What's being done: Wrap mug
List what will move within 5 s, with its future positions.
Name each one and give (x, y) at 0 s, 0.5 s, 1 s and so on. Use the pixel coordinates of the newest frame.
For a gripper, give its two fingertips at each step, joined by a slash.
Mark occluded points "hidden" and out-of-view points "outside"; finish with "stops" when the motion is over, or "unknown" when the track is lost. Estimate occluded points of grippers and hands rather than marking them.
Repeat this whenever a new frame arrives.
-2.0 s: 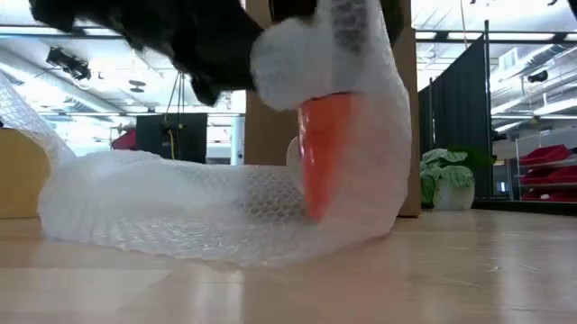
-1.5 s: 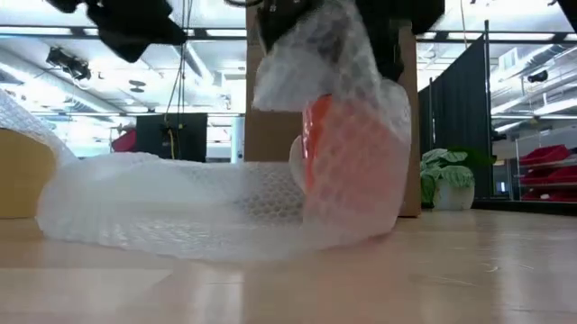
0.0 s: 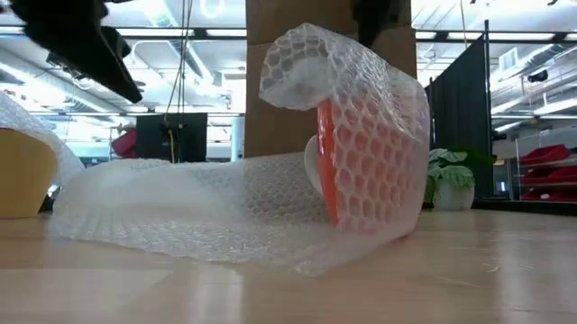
left gripper: (137, 103)/(142, 96) (150, 144)/(154, 138) (161, 168)/(166, 163) (170, 122)/(175, 117) (179, 76)/(184, 70) (170, 118)/(177, 114) (157, 183)/(165, 179) (150, 178)/(156, 175) (115, 170)/(122, 167) (125, 146)/(131, 143) (123, 134)/(130, 131)
right gripper: (362, 50)/(369, 48) outside outside outside outside outside (402, 40)/(412, 40) (401, 39)/(411, 40) (397, 39)/(407, 40) (382, 44)/(391, 47) (368, 51)/(377, 54)

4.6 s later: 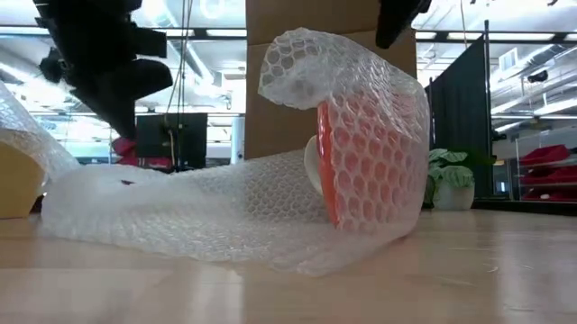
orange mug: (362, 161) (362, 161) (362, 161) (362, 161) (361, 161) (359, 162) (358, 162) (321, 162) (275, 162) (247, 162) (246, 162)
bubble wrap sheet: (258, 178) (258, 178) (258, 178) (258, 178) (250, 173) (241, 166) (232, 159) (203, 148) (169, 137) (152, 129) (158, 126)
left gripper: (129, 140)/(135, 138) (122, 132)/(129, 130) (118, 167)/(132, 162) (114, 203)/(135, 193) (116, 183)/(134, 174) (120, 150)/(132, 142) (124, 116)/(130, 110) outside outside outside outside
right gripper: (378, 46)/(387, 49) (366, 52)/(375, 55) (363, 51)/(372, 53) (359, 50)/(368, 52) (375, 80)/(385, 83) (395, 119)/(406, 123) (415, 158)/(428, 162) (380, 174)/(391, 179) (330, 185)/(340, 189) (317, 168)/(326, 173) (360, 112)/(368, 116)

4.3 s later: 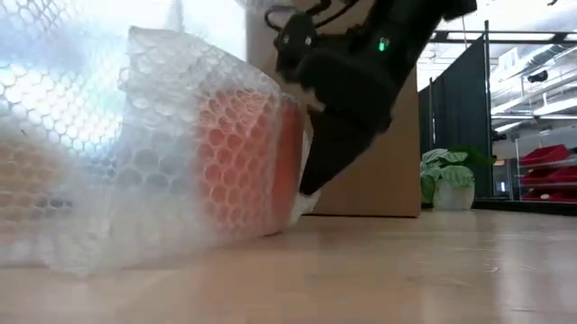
bubble wrap sheet: (149, 131) (156, 127) (163, 124) (167, 121) (163, 123) (176, 121) (214, 115) (242, 120) (269, 125) (269, 130) (261, 135)
right gripper: (300, 191)/(309, 195) (343, 134)/(352, 139) (386, 78)/(394, 82) (412, 44)/(419, 49) outside outside outside outside (279, 67)/(292, 70) (277, 64)/(290, 66) (275, 59)/(288, 61)

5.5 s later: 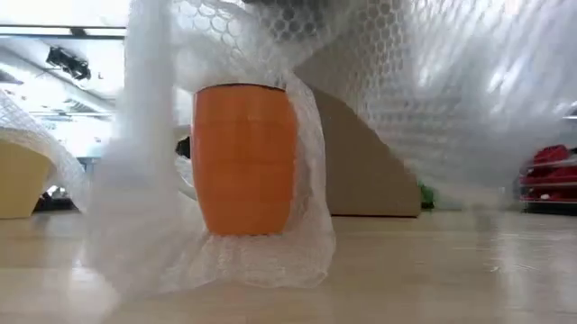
orange mug: (240, 159) (242, 160) (242, 160) (247, 162) (252, 164) (258, 164) stops
bubble wrap sheet: (298, 131) (311, 144) (320, 148) (305, 150) (288, 157) (273, 179) (284, 173) (295, 168) (289, 160) (279, 152) (275, 148)
left gripper: outside outside (236, 50)/(243, 40) (224, 66)/(234, 58) (207, 68)/(218, 61) (177, 37)/(182, 30) (172, 107)/(179, 98) (167, 177)/(176, 166) (166, 191)/(175, 181) stops
right gripper: (273, 63)/(287, 66) (278, 97)/(293, 99) (274, 99)/(290, 101) (265, 105)/(280, 106) (259, 110)/(274, 110) (269, 113)/(284, 113) (271, 113)/(286, 113) (274, 113)/(288, 113) outside outside (494, 140)/(505, 137)

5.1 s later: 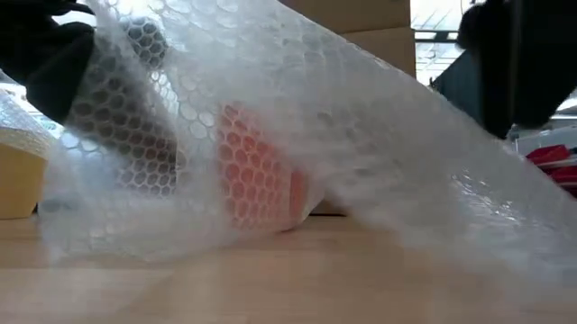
orange mug: (261, 165) (261, 165) (261, 165) (261, 165) (261, 165) (262, 165) (264, 165) (270, 165) (275, 165) stops
bubble wrap sheet: (275, 148) (243, 144) (251, 155) (234, 154) (201, 128) (192, 124) (192, 126) (197, 125) (208, 123) (232, 133) (270, 162)
left gripper: (165, 193)/(175, 183) (165, 193)/(175, 183) (165, 193)/(175, 183) (165, 192)/(175, 182) (165, 191)/(175, 181) (167, 191)/(177, 181) (172, 192)/(182, 182) (184, 193)/(194, 183) (195, 193)/(204, 183) stops
right gripper: (494, 140)/(505, 137) (481, 116)/(494, 118) (427, 177)/(440, 178) (371, 180)/(382, 181) (313, 49)/(321, 52) (290, 67)/(300, 70) (281, 104)/(293, 106) (281, 90)/(293, 93) (322, 66)/(334, 69) (374, 71)/(387, 75) (352, 95)/(362, 97)

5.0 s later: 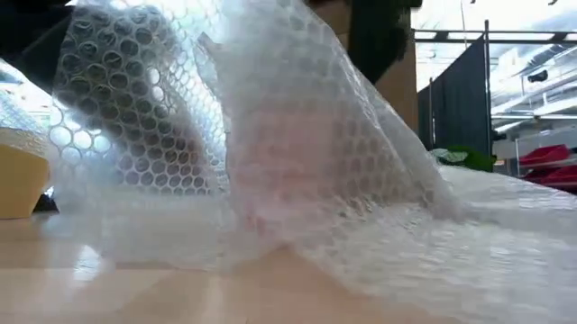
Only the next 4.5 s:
orange mug: (275, 165) (268, 164) (261, 159) (254, 156) (247, 156) (248, 155) stops
bubble wrap sheet: (270, 162) (270, 171) (312, 136) (275, 132) (268, 139) (245, 154) (250, 164) (270, 171) (279, 162) (286, 152)
left gripper: (199, 193)/(208, 184) (180, 186)/(192, 175) (209, 118)/(217, 105) (216, 108)/(223, 95) (191, 124)/(199, 112) (176, 113)/(184, 102) (192, 99)/(201, 88) (209, 67)/(219, 57) (198, 54)/(209, 44) (186, 54)/(198, 43)
right gripper: (352, 95)/(362, 97) (302, 90)/(313, 91) (278, 100)/(291, 103) (265, 106)/(279, 110) (260, 102)/(274, 106) (262, 104)/(276, 107) (263, 98)/(277, 102) (263, 90)/(279, 94) (272, 90)/(288, 94) (270, 86)/(285, 89)

